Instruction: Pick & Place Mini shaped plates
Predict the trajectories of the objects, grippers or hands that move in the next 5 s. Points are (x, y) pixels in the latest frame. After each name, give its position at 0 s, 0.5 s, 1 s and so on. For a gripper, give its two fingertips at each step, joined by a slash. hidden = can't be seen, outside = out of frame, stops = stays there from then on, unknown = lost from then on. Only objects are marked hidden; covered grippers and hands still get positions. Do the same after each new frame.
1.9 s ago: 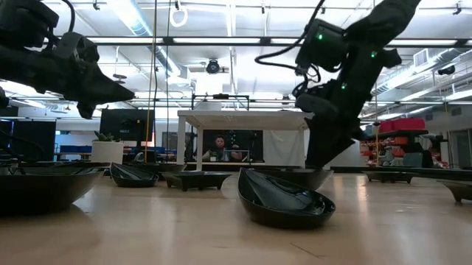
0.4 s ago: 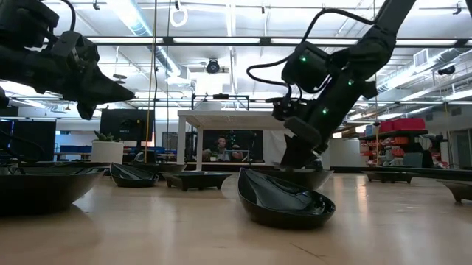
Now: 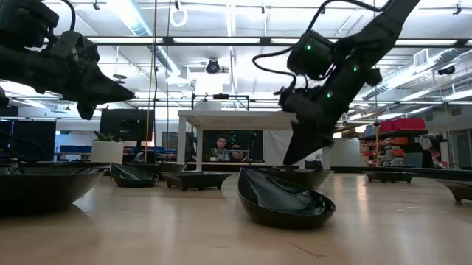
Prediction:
black teardrop dish: hidden hidden hidden (219, 75) (229, 75) (217, 100) hidden hidden hidden hidden hidden
robot's left gripper: (132, 98)/(132, 98) (132, 98)/(132, 98) (132, 98)/(132, 98) (131, 100)/(131, 100) (131, 100)/(131, 100) (132, 100)/(132, 100) (132, 100)/(132, 100) (132, 100)/(132, 100) (130, 99)/(130, 98) (123, 90)/(123, 90) (123, 90)/(123, 90)
robot's right gripper: (285, 166)/(286, 166) (300, 164)/(306, 167) (297, 181)/(299, 182) (216, 64)/(217, 64) (232, 80)/(232, 80) (220, 102)/(220, 102) (219, 103)/(224, 106) (205, 58)/(210, 58) (330, 75)/(331, 74) (415, 138)/(409, 135) (398, 178)/(392, 173)

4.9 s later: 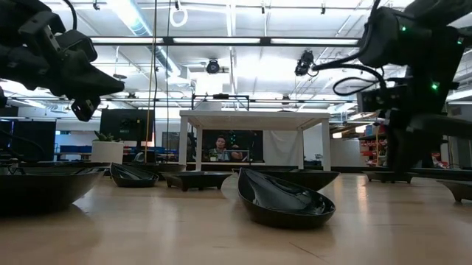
black square footed plate: (389, 177) (378, 173) (278, 69) (250, 90) hidden hidden hidden hidden hidden hidden hidden
black shallow bowl: (293, 181) (293, 181) (293, 181) (293, 181) (293, 181) (293, 181) (293, 181) (293, 181) (299, 183) (253, 74) (274, 77)
robot's left gripper: (123, 90)/(123, 90) (123, 90)/(123, 90) (123, 90)/(123, 90) (123, 90)/(123, 90) (131, 80)/(131, 80) (132, 81)/(132, 81) (129, 79)/(129, 79) stops
robot's right gripper: (397, 176)/(391, 171) (390, 174)/(389, 174) (278, 42)/(278, 42) (253, 100)/(253, 100) (251, 101)/(250, 99) (245, 61)/(246, 62) (284, 89)/(287, 96) (284, 144)/(296, 159) (290, 172)/(295, 176) (257, 78)/(257, 78) (287, 78)/(287, 78)

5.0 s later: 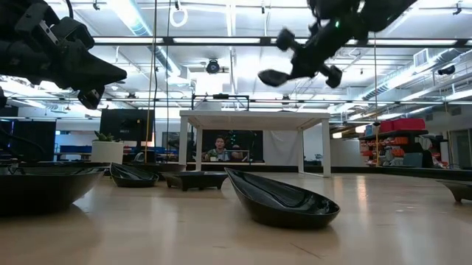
black shallow bowl: (274, 77) (282, 109) hidden hidden hidden hidden hidden hidden hidden hidden hidden
black square footed plate: (465, 191) (465, 191) (465, 191) (465, 191) (465, 191) (465, 191) (468, 191) (438, 183) (346, 146) (254, 110) (240, 102)
robot's right gripper: (287, 78)/(287, 78) (294, 103)/(296, 104) (263, 55)/(273, 62) (372, 67)/(376, 84) (461, 147)/(447, 156) outside outside (437, 165)/(437, 166) (259, 55)/(259, 55) (242, 94)/(242, 94) (249, 99)/(250, 99)

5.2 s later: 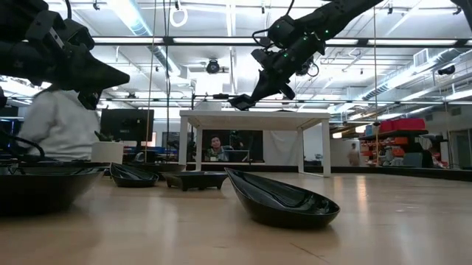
black square footed plate: (242, 102) (243, 112) stops
black teardrop dish: hidden hidden hidden hidden hidden hidden (388, 187) (333, 178) (300, 148) (268, 118) (229, 68)
robot's right gripper: (250, 100)/(251, 100) (250, 98)/(254, 100) (253, 55)/(254, 58) outside/(419, 6) outside outside (429, 197)/(450, 205) (351, 175)/(374, 183) (330, 174)/(347, 180) (295, 147)/(296, 147) (229, 67)/(229, 67)

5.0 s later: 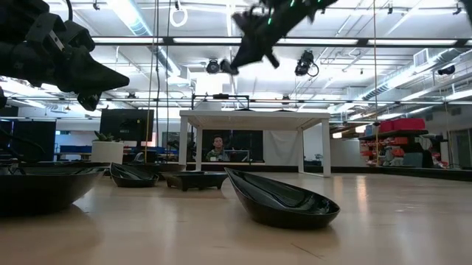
black teardrop dish: (229, 68) (223, 93) hidden hidden hidden hidden hidden hidden hidden hidden hidden
robot's left gripper: (129, 84)/(128, 84) (132, 84)/(132, 84) (133, 82)/(133, 82) (133, 81)/(133, 81) (133, 81)/(133, 81) (133, 81)/(133, 81) (133, 81)/(133, 80) (133, 81)/(133, 80) (133, 81)/(133, 81) (117, 93)/(117, 93) (59, 134)/(62, 133)
robot's right gripper: (229, 67)/(229, 67) (225, 100)/(225, 100) (220, 103)/(220, 104) (221, 104)/(225, 106) (211, 87)/(217, 91) (224, 108)/(225, 109) (224, 114)/(224, 114) (222, 112)/(222, 112) (213, 73)/(213, 73) (227, 85)/(227, 85) (260, 89)/(260, 89)

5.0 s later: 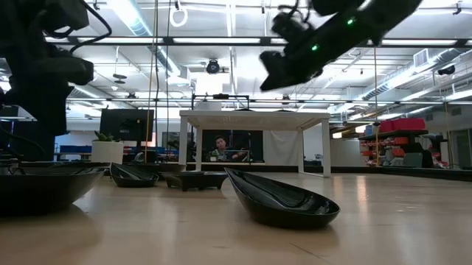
black shallow bowl: (83, 169) (83, 169) (83, 169) (83, 169) (95, 165) (159, 141) (223, 117) (239, 111) (248, 111) (272, 80) (284, 73)
robot's left gripper: (59, 134)/(62, 133) (64, 138)/(82, 137) (79, 153)/(91, 153) (78, 165)/(86, 166) (93, 152)/(93, 152) (148, 93)/(148, 93) (221, 101)/(221, 101) (230, 106)/(230, 106) (235, 100)/(236, 100) (239, 55)/(243, 43) (235, 59)/(239, 49)
robot's right gripper: (260, 89)/(260, 89) (287, 40)/(287, 41) (281, 25)/(281, 25) (286, 4)/(286, 4) (288, 10)/(288, 11) (303, 21)/(303, 21) (293, 49)/(296, 61) (255, 95)/(263, 100) (259, 105)/(260, 105) (287, 55)/(287, 55) (290, 89)/(290, 89)

